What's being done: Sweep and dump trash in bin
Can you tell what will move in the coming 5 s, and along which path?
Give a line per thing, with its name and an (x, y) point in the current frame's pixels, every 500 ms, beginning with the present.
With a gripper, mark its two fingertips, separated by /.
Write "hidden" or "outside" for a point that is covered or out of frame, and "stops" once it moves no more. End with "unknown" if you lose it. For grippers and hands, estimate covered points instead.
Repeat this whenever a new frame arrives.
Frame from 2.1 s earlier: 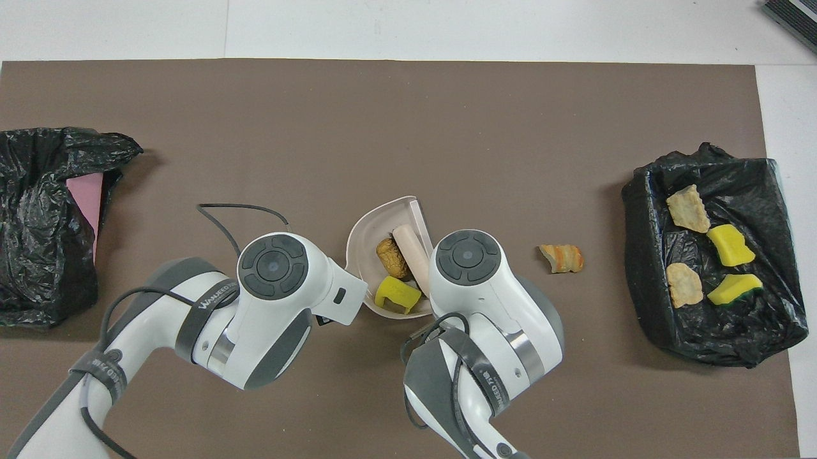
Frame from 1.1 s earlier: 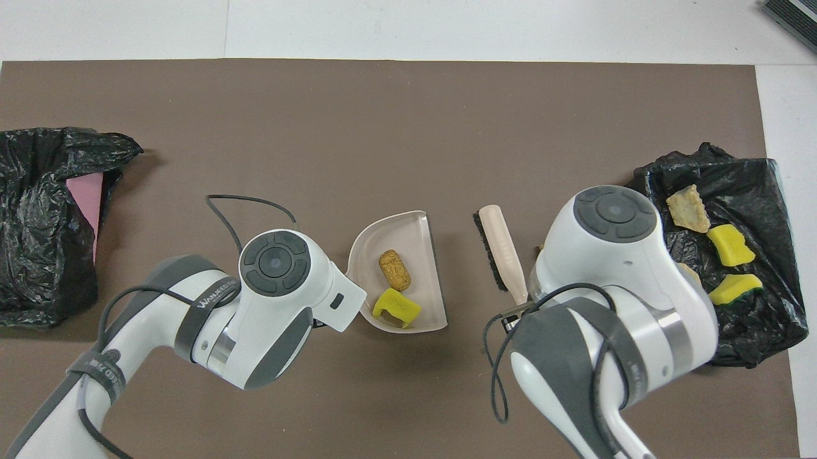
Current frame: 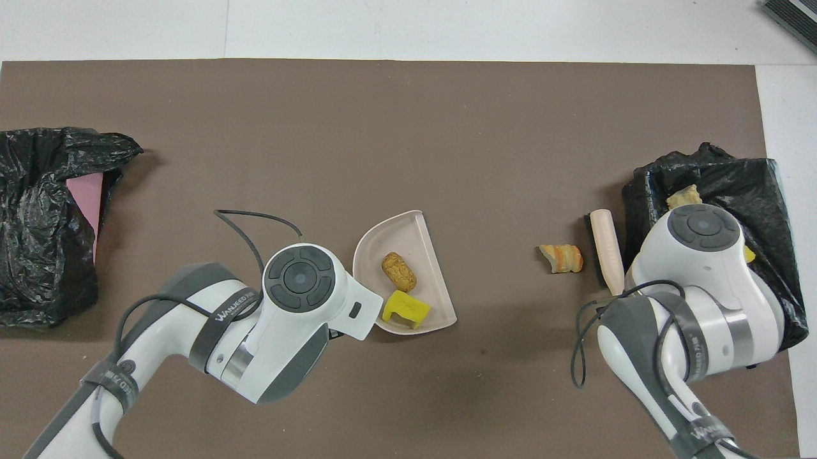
beige dustpan: (389, 278) (390, 279) (389, 279) (389, 278) (385, 269) (363, 247) (318, 217) (242, 203) (127, 222) (3, 250) (3, 236)
beige hand brush: (614, 273) (577, 282) (511, 293) (468, 304) (443, 305) (444, 307) (435, 343) (412, 384) (401, 397) stops
brown nugget: (398, 270) (400, 273) (400, 273) (396, 271) (381, 260) (358, 237) (311, 206) (236, 191) (123, 206) (0, 229) hidden
yellow sponge piece: (406, 309) (407, 311) (406, 311) (404, 308) (392, 295) (370, 272) (325, 245) (248, 233) (131, 251) (4, 278) hidden
striped croissant piece: (560, 258) (540, 259) (479, 265) (437, 268) (409, 261) (389, 237) (346, 206) (271, 192) (155, 210) (28, 236) hidden
robot's left gripper: (330, 306)/(325, 291) (331, 307)/(327, 292) (330, 307)/(326, 292) (331, 305)/(326, 290) (334, 298)/(330, 283) (304, 273)/(300, 258) (250, 243)/(247, 227) (164, 225)/(163, 208) (45, 229)/(46, 211) outside outside
robot's right gripper: (634, 326)/(619, 328) (606, 334)/(592, 336) (524, 347)/(511, 350) (488, 364)/(474, 367) (462, 362)/(448, 365) (463, 362)/(448, 365) (452, 390)/(437, 392) (427, 434)/(412, 434) (412, 452)/(398, 453) stops

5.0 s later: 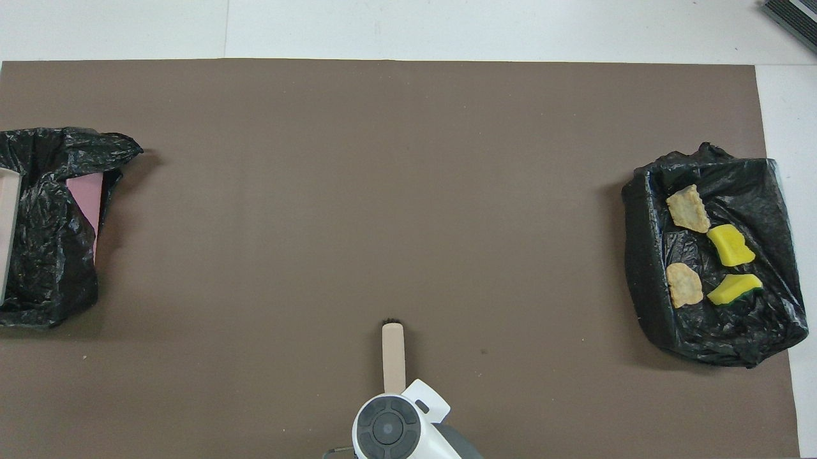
beige dustpan: (3, 236) hidden hidden hidden (26, 193) (107, 177) (185, 172) (289, 175) (368, 188) (390, 196) (393, 200)
striped croissant piece: hidden (5, 224) (46, 212) (47, 212) (47, 212) (47, 212) hidden hidden (47, 212) stops
robot's left gripper: outside outside outside outside outside (23, 242)/(7, 227) (155, 241)/(135, 235) (280, 240)/(260, 238) (381, 240)/(365, 240) (399, 245)/(381, 246) (372, 205)/(322, 211)
robot's right gripper: (406, 450)/(392, 451) (411, 432)/(386, 432) (415, 394)/(380, 391) (490, 338)/(436, 330) (610, 282)/(548, 274) (696, 249)/(626, 235) (732, 229)/(663, 210) (754, 227)/(685, 205) (769, 227)/(698, 210) stops

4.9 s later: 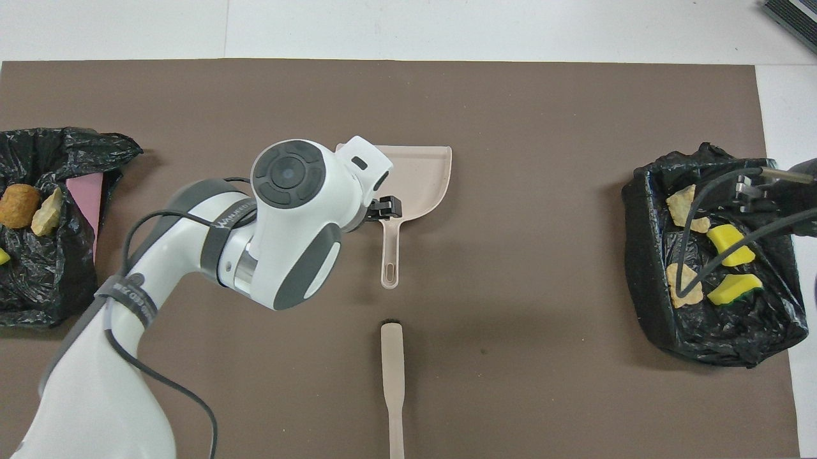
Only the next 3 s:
robot's left gripper: (382, 211)/(333, 216) (285, 179)/(232, 183) (196, 166)/(139, 168) (127, 186)/(65, 184) (100, 198)/(32, 198) (84, 225)/(11, 222) (85, 233)/(11, 229)

